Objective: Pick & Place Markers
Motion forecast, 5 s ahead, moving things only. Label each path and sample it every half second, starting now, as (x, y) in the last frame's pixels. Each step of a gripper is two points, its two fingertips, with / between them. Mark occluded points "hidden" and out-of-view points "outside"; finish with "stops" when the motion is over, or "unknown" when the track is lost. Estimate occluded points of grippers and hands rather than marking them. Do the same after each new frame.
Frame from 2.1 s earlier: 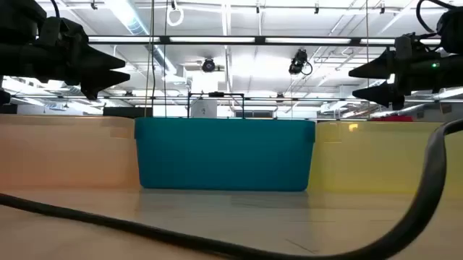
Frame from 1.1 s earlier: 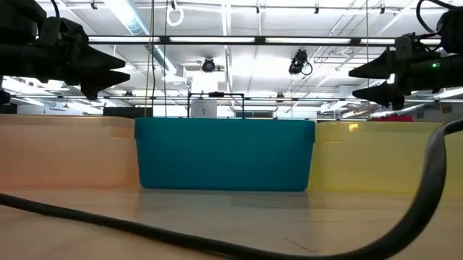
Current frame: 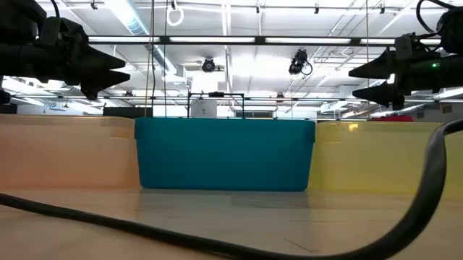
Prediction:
robot's right gripper: (349, 75)/(352, 94) (349, 75)/(352, 93) (349, 75)/(352, 93) (349, 75)/(352, 94) (349, 75)/(352, 94) (349, 75)/(352, 94) (354, 59)/(364, 75) (352, 33)/(368, 44) (359, 36)/(377, 47) (372, 45)/(388, 58) (390, 47)/(408, 58)

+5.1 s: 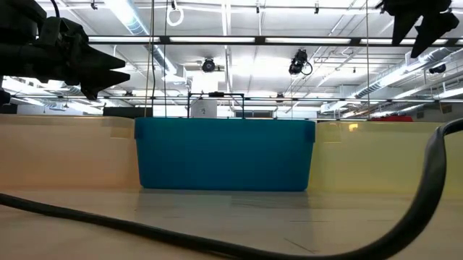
robot's right gripper: (395, 48)/(413, 59) (394, 48)/(408, 61) (383, 58)/(396, 68) (356, 68)/(371, 77) (334, 73)/(351, 78) (325, 89)/(342, 91) (316, 92)/(331, 95) (311, 92)/(327, 95) (315, 110)/(327, 112) (314, 125)/(326, 126) (316, 143)/(328, 143)

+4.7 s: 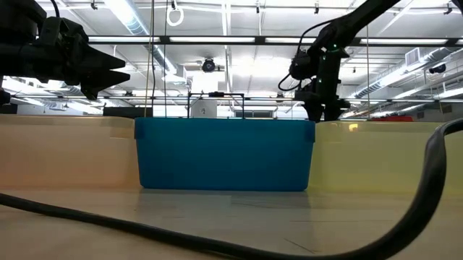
robot's right gripper: (312, 131)/(324, 132) (316, 147)/(328, 148) (322, 168)/(333, 167) (323, 171)/(330, 170) (324, 170)/(327, 170) (324, 170)/(327, 170) (333, 159)/(336, 159) (339, 139)/(343, 139) (334, 128)/(338, 128) (332, 128)/(337, 128) (329, 116)/(335, 116)

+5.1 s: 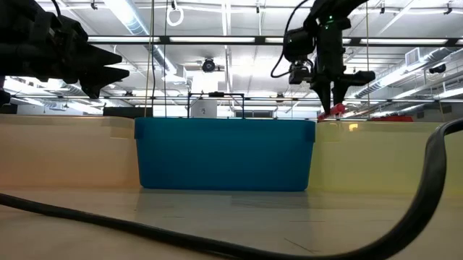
red marker: (331, 113) (340, 100) (349, 91) (365, 84) (373, 113) hidden hidden hidden hidden hidden hidden
robot's right gripper: (329, 114)/(335, 114) (339, 102)/(345, 102) (349, 94)/(357, 94) (366, 89)/(374, 89) (372, 118)/(381, 118) (370, 146)/(379, 147) (377, 170)/(386, 170) (359, 162)/(382, 163) (338, 113)/(368, 123) (350, 102)/(380, 111) (353, 101)/(375, 112)

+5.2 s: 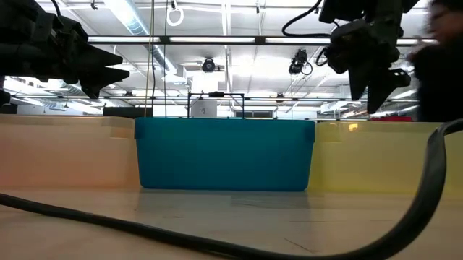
robot's right gripper: (357, 99)/(371, 112) (390, 105)/(382, 117) (392, 106)/(385, 115) (384, 112)/(377, 116) (383, 127)/(378, 130) (359, 127)/(358, 128) (357, 131)/(360, 133) (349, 141)/(351, 142) (351, 154)/(353, 153) (355, 163)/(357, 163) (358, 169)/(361, 169)

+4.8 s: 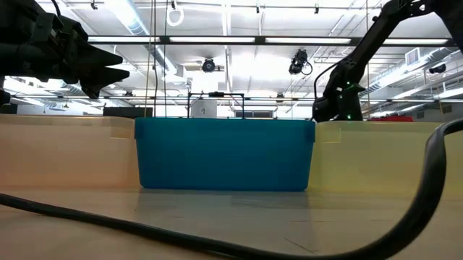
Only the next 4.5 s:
blue marker: hidden hidden hidden hidden hidden hidden (365, 117) (359, 109) (352, 101) (346, 93)
robot's left gripper: (129, 76)/(123, 62) (129, 76)/(123, 62) (129, 76)/(123, 62) (129, 76)/(123, 62) (129, 76)/(123, 62) (129, 76)/(123, 62) (129, 76)/(123, 62) (129, 76)/(123, 62) (129, 76)/(123, 62) (120, 63)/(103, 46)
robot's right gripper: (357, 168)/(359, 168) (360, 169)/(361, 169) (362, 170)/(362, 170) (362, 167)/(362, 166) (364, 153)/(364, 153) (360, 134)/(362, 134) (352, 118)/(354, 118) (350, 110)/(353, 110) (343, 107)/(346, 107) (333, 97)/(337, 98)

